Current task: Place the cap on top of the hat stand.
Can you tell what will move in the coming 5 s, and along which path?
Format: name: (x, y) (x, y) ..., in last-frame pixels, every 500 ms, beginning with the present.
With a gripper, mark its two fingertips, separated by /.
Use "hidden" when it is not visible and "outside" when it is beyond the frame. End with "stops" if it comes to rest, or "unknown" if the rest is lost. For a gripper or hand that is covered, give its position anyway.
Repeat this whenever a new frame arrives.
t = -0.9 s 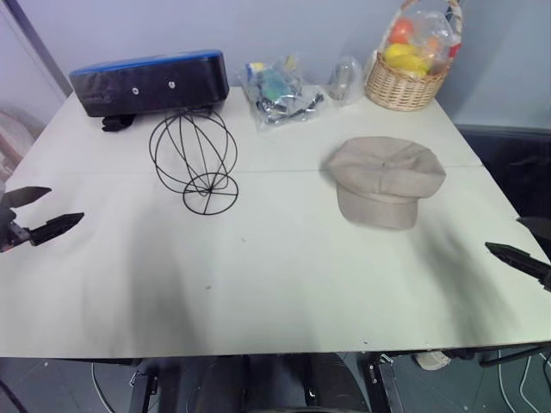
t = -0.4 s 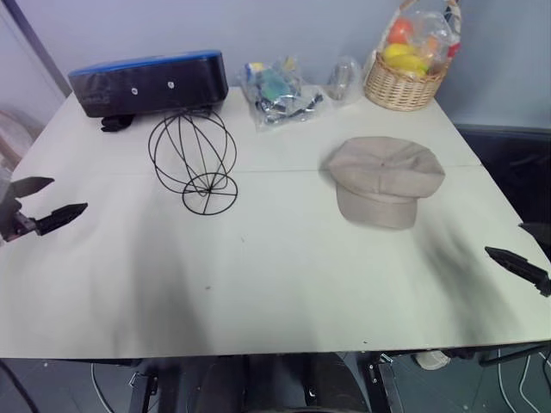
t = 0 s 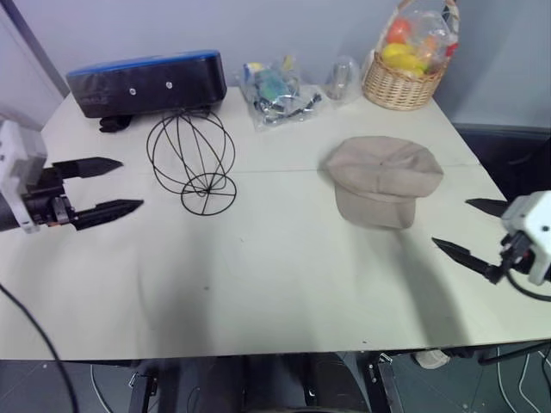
beige cap: (385, 180) (385, 180) (382, 177) (380, 174) (379, 165) (229, 110) (141, 115) (163, 145) (175, 152) (181, 149) (186, 146)
left gripper: (123, 163)/(144, 201) (203, 198)/(205, 247) (208, 190)/(210, 240) (213, 186)/(216, 235) (204, 174)/(212, 220) (126, 156)/(149, 188) (79, 149)/(110, 174) (86, 149)/(117, 175) (121, 154)/(147, 185) (167, 157)/(187, 195) (212, 161)/(226, 205)
right gripper: (465, 201)/(431, 238) (424, 197)/(393, 232) (399, 195)/(377, 222) (379, 192)/(371, 207) (373, 176)/(372, 183) (253, 120)/(254, 127) (172, 126)/(175, 131) (189, 158)/(192, 163) (226, 163)/(226, 176) (276, 162)/(272, 187) (327, 162)/(318, 198)

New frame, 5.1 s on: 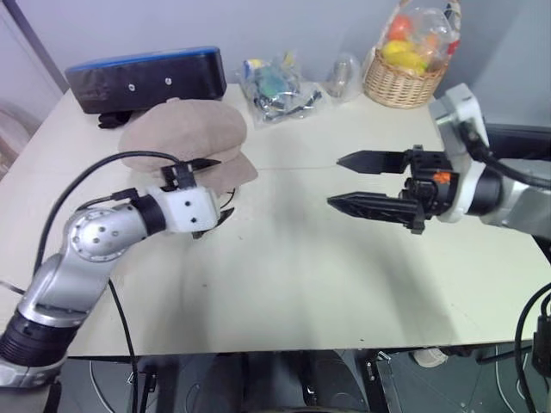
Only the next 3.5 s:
beige cap: (187, 145) (185, 146) (181, 150) (179, 159) (184, 158) (183, 159) (185, 145) (173, 157)
left gripper: (221, 162)/(234, 207) (215, 178)/(220, 197) (193, 189)/(193, 198) (183, 205)/(184, 218) (188, 204)/(199, 232) (189, 199)/(193, 219) (177, 180)/(176, 196) (155, 199)/(150, 217)
right gripper: (337, 162)/(327, 200) (338, 162)/(326, 196) (338, 166)/(327, 200) (337, 173)/(330, 209) (343, 175)/(336, 214) stops

